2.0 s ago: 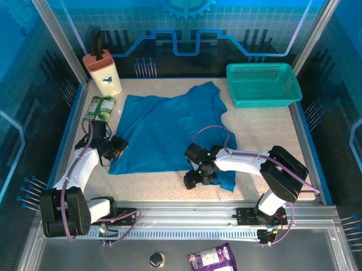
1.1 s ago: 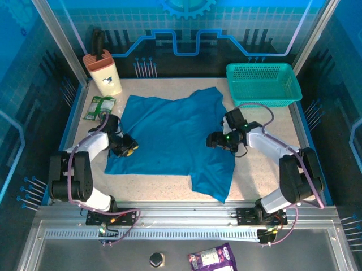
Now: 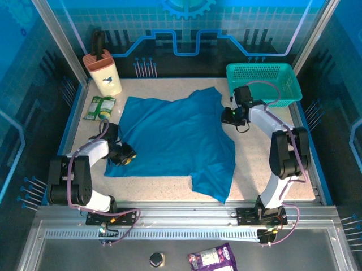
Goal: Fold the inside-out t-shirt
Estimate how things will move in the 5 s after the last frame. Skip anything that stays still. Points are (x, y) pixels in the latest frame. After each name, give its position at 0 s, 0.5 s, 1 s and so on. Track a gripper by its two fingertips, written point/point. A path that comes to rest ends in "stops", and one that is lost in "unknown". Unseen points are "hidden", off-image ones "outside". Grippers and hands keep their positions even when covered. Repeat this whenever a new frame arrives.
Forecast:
blue t-shirt: (177, 140) (177, 140) (178, 142) (181, 142) (187, 142) (192, 142) (193, 142) (193, 142) (192, 141) (189, 138) (189, 139)
robot's left gripper: (131, 160)/(134, 156) (130, 160)/(134, 157) (129, 163)/(133, 160) (128, 158)/(132, 154) (123, 127)/(127, 123) (128, 108)/(132, 105) (135, 105)/(139, 103) (140, 103)/(141, 103) (134, 95)/(134, 95) (127, 91)/(127, 91) (120, 97)/(124, 95)
robot's right gripper: (223, 120)/(229, 121) (223, 121)/(224, 121) (236, 119)/(236, 119) (225, 115)/(232, 115) (224, 135)/(232, 138) (237, 135)/(247, 138) (235, 123)/(245, 126) (222, 120)/(232, 122) (200, 135)/(210, 137) stops

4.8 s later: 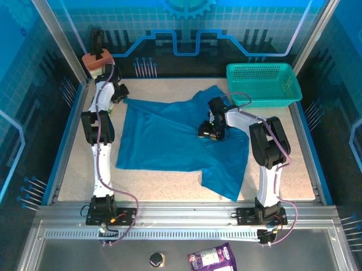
robot's left gripper: (122, 98)/(123, 98) (125, 93)/(129, 91) (138, 145)/(141, 143) (134, 166)/(137, 164) (134, 169)/(137, 166) (129, 159)/(133, 156) (115, 172)/(118, 167) (116, 180)/(119, 174) (116, 179)/(118, 176) (117, 177)/(117, 177) (116, 170)/(117, 170)
robot's right gripper: (201, 137)/(211, 139) (196, 114)/(206, 116) (202, 91)/(210, 95) (202, 94)/(211, 97) (203, 92)/(212, 95) (201, 86)/(210, 89) (210, 123)/(221, 125) (216, 133)/(228, 136) (215, 147)/(227, 149) (228, 178)/(241, 182) (235, 192)/(242, 197)

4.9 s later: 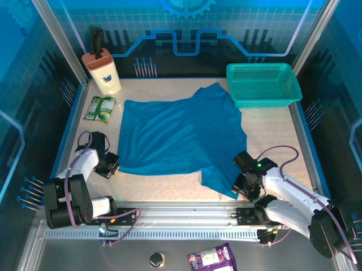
robot's left gripper: (116, 170)/(117, 170) (116, 170)/(117, 170) (113, 167)/(113, 167) (114, 161)/(114, 161) (117, 152)/(117, 152) (119, 147)/(119, 147) (120, 144)/(120, 144) (119, 145)/(123, 141) (126, 141)/(130, 137) (137, 140)/(140, 136) (137, 141)/(141, 137)
robot's right gripper: (236, 191)/(245, 197) (237, 195)/(238, 195) (244, 188)/(245, 188) (244, 164)/(244, 164) (240, 139)/(240, 139) (237, 134)/(237, 134) (236, 132)/(237, 132) (229, 123)/(230, 123) (226, 120)/(234, 123) (214, 140)/(223, 145) (207, 138)/(215, 145)

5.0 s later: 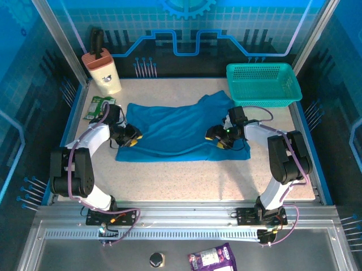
robot's left gripper: (137, 141)/(141, 137) (143, 143)/(148, 139) (149, 154)/(154, 150) (150, 154)/(155, 150) (149, 155)/(154, 151) (149, 154)/(155, 151) (149, 155)/(154, 151) (149, 155)/(154, 151) (149, 155)/(154, 152) (152, 157)/(154, 156) (155, 151)/(157, 149)
robot's right gripper: (207, 138)/(215, 144) (205, 115)/(212, 121) (202, 145)/(213, 150) (205, 143)/(215, 149) (210, 146)/(217, 151) (213, 143)/(213, 143) (206, 130)/(206, 131) (201, 127)/(203, 127) (197, 124)/(205, 126) (177, 145)/(189, 147) (175, 144)/(187, 146)

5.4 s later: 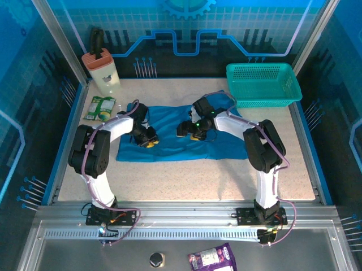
robot's left gripper: (153, 145)/(157, 143) (155, 144)/(160, 142) (173, 135)/(175, 137) (173, 146)/(174, 148) (173, 148)/(174, 150) (173, 149)/(173, 149) (170, 143)/(170, 143) (171, 140)/(171, 140) (163, 136)/(165, 140) (142, 144)/(144, 147) (142, 145)/(142, 145)
robot's right gripper: (178, 135)/(190, 138) (175, 154)/(186, 156) (190, 144)/(202, 147) (203, 140)/(215, 144) (204, 142)/(215, 146) (204, 142)/(216, 147) (204, 142)/(216, 147) (204, 142)/(216, 146) (204, 140)/(215, 144) (202, 139)/(214, 143) (201, 139)/(213, 143)

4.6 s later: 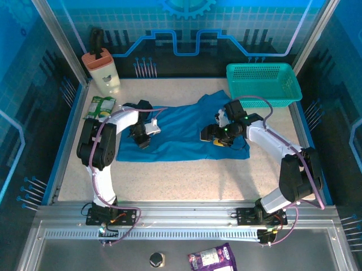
blue t-shirt: (187, 130) (187, 130) (186, 130) (186, 130) (186, 130) (189, 131) (192, 134) (191, 138) (190, 144) stops
robot's left gripper: (141, 143)/(143, 146) (142, 144)/(142, 144) (139, 141)/(139, 142) (136, 136)/(138, 139) (131, 130)/(136, 131) (121, 145)/(126, 141) (131, 153)/(132, 151) (124, 159)/(125, 157) (119, 169)/(120, 166) (121, 129)/(124, 125) (129, 113)/(134, 112)
robot's right gripper: (202, 139)/(214, 143) (201, 138)/(213, 142) (201, 138)/(213, 142) (203, 138)/(215, 142) (223, 142)/(235, 148) (237, 148)/(248, 156) (230, 143)/(241, 150) (234, 150)/(244, 159) (234, 156)/(243, 166) (232, 130)/(244, 137) (229, 128)/(241, 134)

